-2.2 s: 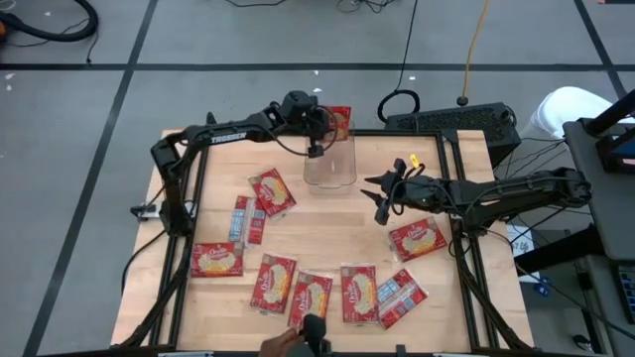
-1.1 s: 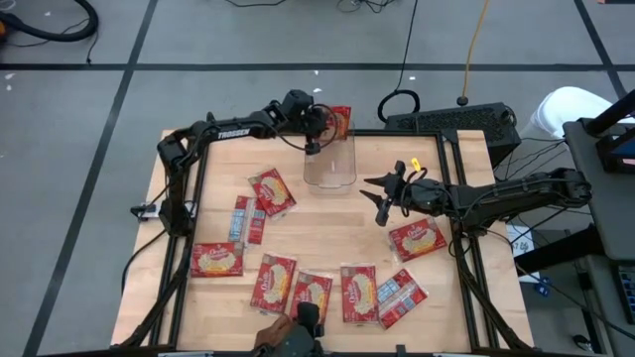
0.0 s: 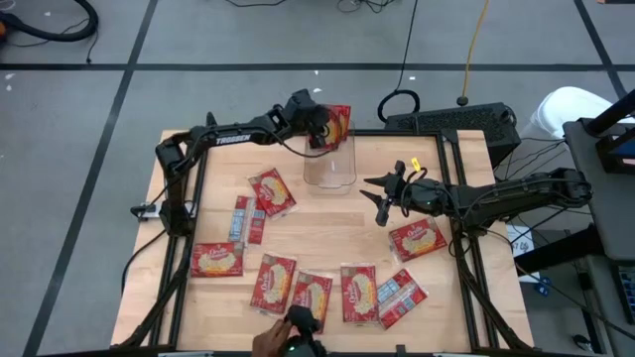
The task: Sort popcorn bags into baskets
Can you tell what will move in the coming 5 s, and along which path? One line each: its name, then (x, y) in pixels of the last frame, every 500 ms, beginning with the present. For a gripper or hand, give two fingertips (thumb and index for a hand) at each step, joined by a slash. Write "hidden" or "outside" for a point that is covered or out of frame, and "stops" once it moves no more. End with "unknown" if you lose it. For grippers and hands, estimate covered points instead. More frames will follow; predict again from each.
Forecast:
hand on the left: (290, 328)/(282, 319) (268, 335)/(259, 328) (272, 342)/(262, 331) (277, 348)/(266, 334) (280, 335)/(274, 321) (279, 327)/(274, 315) outside outside outside outside outside
robot's left gripper: (322, 109)/(325, 118) (305, 116)/(309, 124) (306, 107)/(311, 120) (311, 113)/(313, 119) (321, 115)/(321, 116) (320, 114)/(321, 114) (315, 112)/(318, 117) (304, 104)/(310, 114) (307, 153)/(308, 161) (311, 190)/(313, 200) (309, 204)/(311, 214)
robot's right gripper: (360, 190)/(364, 181) (360, 190)/(364, 181) (360, 190)/(364, 181) (360, 190)/(364, 181) (360, 191)/(364, 181) (360, 191)/(364, 181) (360, 191)/(364, 181) (360, 191)/(364, 182) (374, 216)/(376, 206) (389, 238)/(390, 229) (390, 240)/(388, 226)

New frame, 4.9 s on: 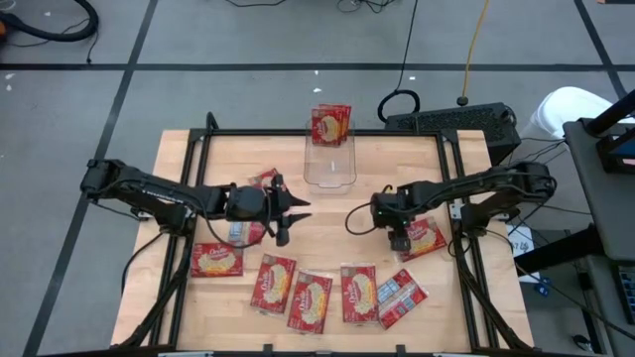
red popcorn bag: (417, 239) (411, 240) (404, 241) (390, 237) (364, 227) (337, 217) (328, 204) (318, 190) (295, 184) (307, 187) (306, 188)
robot's left gripper: (310, 203)/(311, 213) (307, 207)/(309, 217) (307, 207)/(309, 217) (309, 211)/(311, 221) (327, 208)/(331, 228) (341, 207)/(347, 223) (340, 215)/(341, 217) (309, 187)/(309, 188) (275, 185)/(275, 187) (284, 190)/(284, 192) (285, 189)/(285, 191)
robot's right gripper: (390, 239)/(388, 226) (390, 240)/(388, 230) (385, 234)/(385, 234) (362, 222)/(362, 222) (347, 207)/(347, 207) (341, 203)/(341, 203) (345, 208)/(346, 205) (357, 217)/(360, 206) (343, 204)/(344, 192) (328, 199)/(327, 186) (332, 191)/(332, 190)

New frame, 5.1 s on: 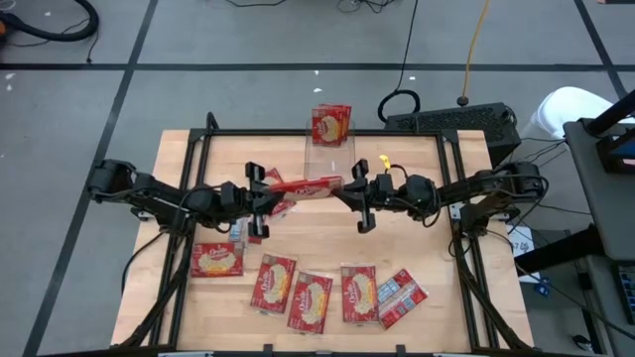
red popcorn bag: (306, 188) (322, 156) (326, 133) (331, 130) stops
robot's left gripper: (287, 189)/(287, 191) (278, 165)/(286, 183) (278, 176)/(284, 189) (280, 184)/(283, 192) (280, 184)/(283, 192) (280, 184)/(283, 192) (280, 184)/(283, 192) (280, 184)/(283, 192) (278, 187)/(282, 195) (273, 202)/(278, 216) (272, 207)/(275, 222)
robot's right gripper: (332, 190)/(332, 189) (350, 155)/(350, 155) (343, 127)/(343, 127) (343, 122)/(343, 122) (342, 124)/(342, 124) (343, 129)/(343, 129) (342, 129)/(342, 127) (339, 115)/(340, 109) (332, 121)/(334, 113) (322, 188)/(322, 180) (329, 212)/(329, 204)

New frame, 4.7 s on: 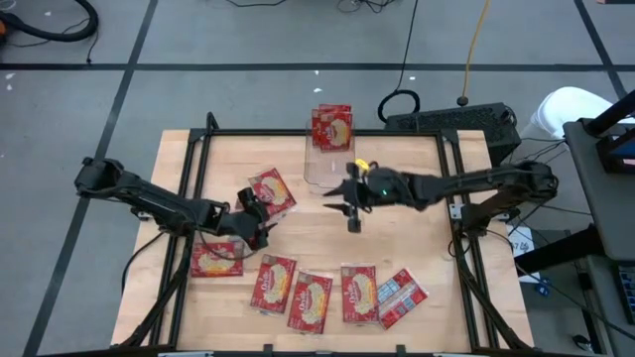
red popcorn bag: (272, 192) (273, 190) (280, 195) (297, 213) (308, 228) (315, 238) (317, 240) (321, 230) (324, 224) (321, 222) (316, 220)
robot's left gripper: (272, 205)/(277, 224) (272, 207)/(274, 220) (277, 213)/(277, 213) (296, 235)/(296, 235) (302, 244)/(302, 244) (304, 249)/(304, 249) (306, 249)/(306, 249) (297, 232)/(299, 246) (275, 202)/(281, 212) (284, 199)/(285, 207) (290, 188)/(286, 202)
robot's right gripper: (324, 203)/(324, 195) (329, 212)/(329, 204) (329, 209)/(330, 202) (326, 237)/(329, 231) (332, 257)/(336, 249) (335, 242)/(338, 225) (326, 245)/(325, 235) (327, 229)/(327, 227) (333, 228)/(333, 228) (333, 221)/(333, 221) (326, 225)/(326, 226)

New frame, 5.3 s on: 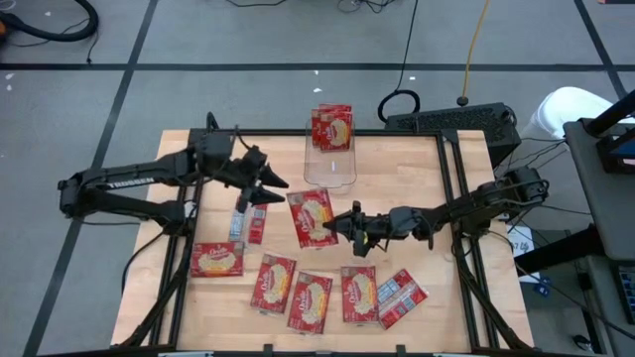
red popcorn bag: (312, 218) (314, 213) (313, 210) (313, 207) (316, 174) (319, 142) (325, 127) (329, 133) stops
hand on the left: outside outside outside outside outside outside (281, 347)/(274, 339) (283, 343)/(279, 334) (286, 335)/(281, 325) (284, 327)/(276, 319) outside
robot's left gripper: (289, 187)/(285, 199) (302, 194)/(300, 206) (301, 197)/(300, 202) (299, 192)/(299, 193) (290, 155)/(290, 157) (299, 122)/(299, 125) (316, 115)/(317, 118) (322, 125)/(322, 126) (324, 130)/(325, 132) (322, 124)/(322, 129) (311, 105)/(316, 119)
robot's right gripper: (324, 222)/(324, 222) (323, 218)/(323, 218) (323, 217)/(323, 217) (326, 213)/(324, 214) (335, 218)/(336, 211) (335, 231)/(339, 219) stops

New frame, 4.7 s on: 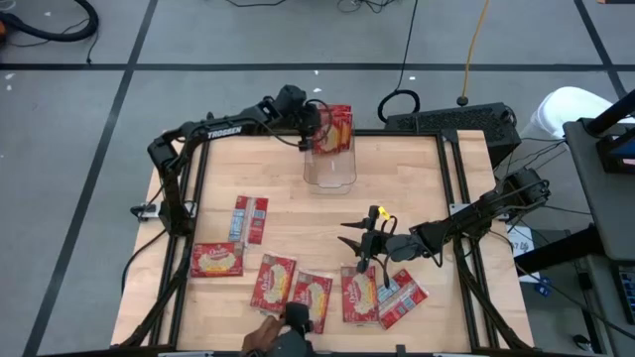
red popcorn bag: (359, 294) (359, 294) (359, 294) (359, 294) (358, 295) (356, 295) (354, 294) (351, 293) (344, 260) (346, 191) (346, 154)
robot's left gripper: (319, 118)/(320, 127) (306, 101)/(313, 116) (297, 148)/(301, 161) (299, 193)/(302, 207) (297, 217)/(300, 231) (299, 222)/(302, 236) (299, 222)/(303, 236) (299, 222)/(303, 236) (300, 219)/(303, 234) (302, 197)/(307, 211) (303, 201)/(307, 214)
robot's right gripper: (338, 235)/(341, 224) (339, 232)/(342, 221) (342, 240)/(345, 229) (358, 262)/(360, 253) (375, 270)/(380, 264) (366, 277)/(372, 270) (363, 283)/(370, 275) (358, 272)/(358, 272) (343, 249)/(343, 249) (355, 181)/(355, 181) (363, 134)/(363, 134)

